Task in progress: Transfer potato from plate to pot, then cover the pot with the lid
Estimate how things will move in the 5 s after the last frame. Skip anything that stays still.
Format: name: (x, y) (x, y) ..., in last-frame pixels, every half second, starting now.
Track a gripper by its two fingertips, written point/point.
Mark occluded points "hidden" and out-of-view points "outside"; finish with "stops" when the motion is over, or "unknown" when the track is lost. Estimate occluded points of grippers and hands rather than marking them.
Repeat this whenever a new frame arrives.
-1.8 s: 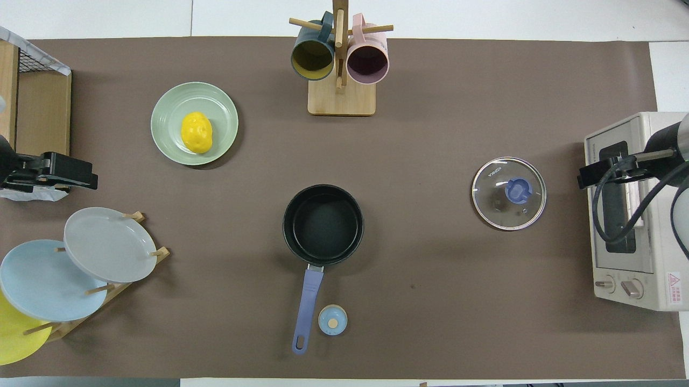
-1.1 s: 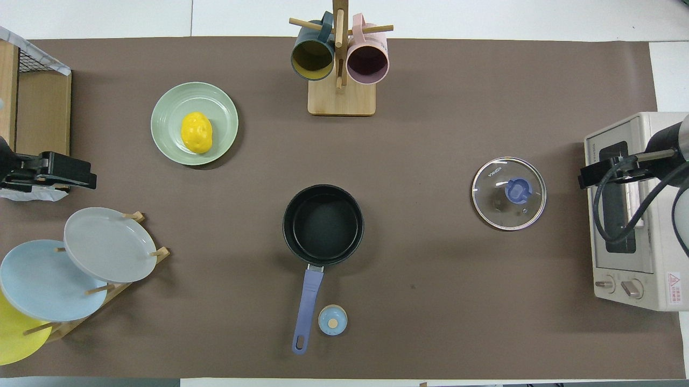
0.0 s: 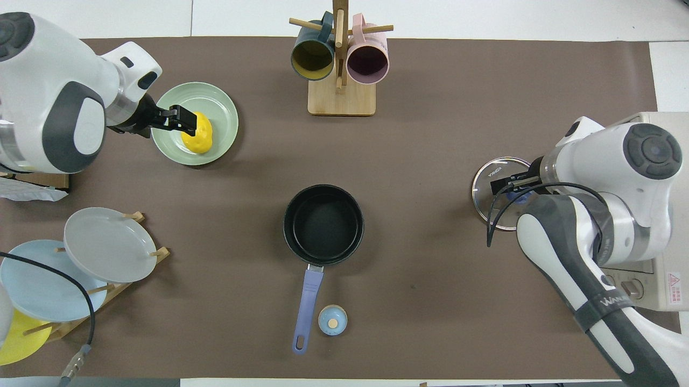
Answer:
yellow potato: (196, 132) (196, 132) (196, 132) (196, 132) (195, 132) (253, 175) (310, 221) (323, 238) stops
glass lid with blue knob: (508, 193) (508, 193) (508, 194) (506, 195) (504, 197) (497, 191) (490, 187) (488, 187) (488, 187) (488, 187) (473, 184)
robot's left gripper: (190, 129)/(148, 131) (211, 130)/(173, 130) (210, 124)/(172, 125) (212, 126)/(177, 128) (205, 121)/(179, 124) (244, 151)/(212, 158) (331, 218)/(301, 222) (335, 233)/(308, 235) (339, 232)/(313, 235) (343, 231)/(314, 233) (302, 194)/(255, 201)
robot's right gripper: (540, 177)/(500, 186) (536, 178)/(498, 188) (535, 182)/(498, 191) (527, 185)/(501, 191) (522, 183)/(496, 190) (511, 175)/(485, 184) (509, 175)/(483, 184) (508, 175)/(482, 184) stops

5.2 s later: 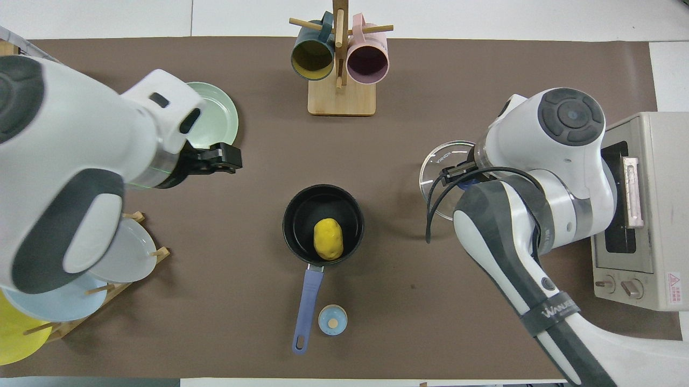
glass lid with blue knob: (460, 181) (361, 203) (326, 216) (324, 221) stops
robot's left gripper: (229, 164)/(175, 175) (110, 157)/(51, 162) (97, 163)/(37, 169) (88, 155)/(27, 161) (86, 157)/(26, 162) (90, 164)/(30, 170) (88, 165)/(28, 171) (86, 167)/(25, 173) stops
robot's right gripper: (481, 170)/(453, 178) (383, 190)/(352, 196) (341, 203)/(312, 209) (338, 212)/(309, 217) (341, 214)/(312, 219) (342, 216)/(313, 220) (341, 218)/(312, 221) (340, 219)/(311, 222) (346, 217)/(310, 220) (359, 193)/(314, 193) (499, 128)/(444, 126)

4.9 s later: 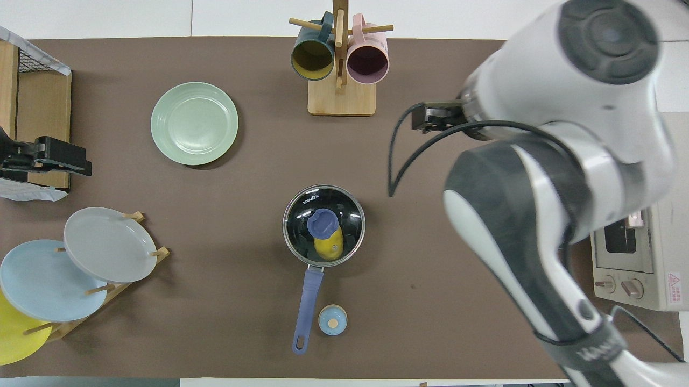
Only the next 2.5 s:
robot's right gripper: (477, 129)/(423, 128) (607, 150)/(547, 151) (621, 156)/(559, 159) (633, 171)/(573, 176) (648, 165)/(588, 168) (655, 163)/(594, 165)

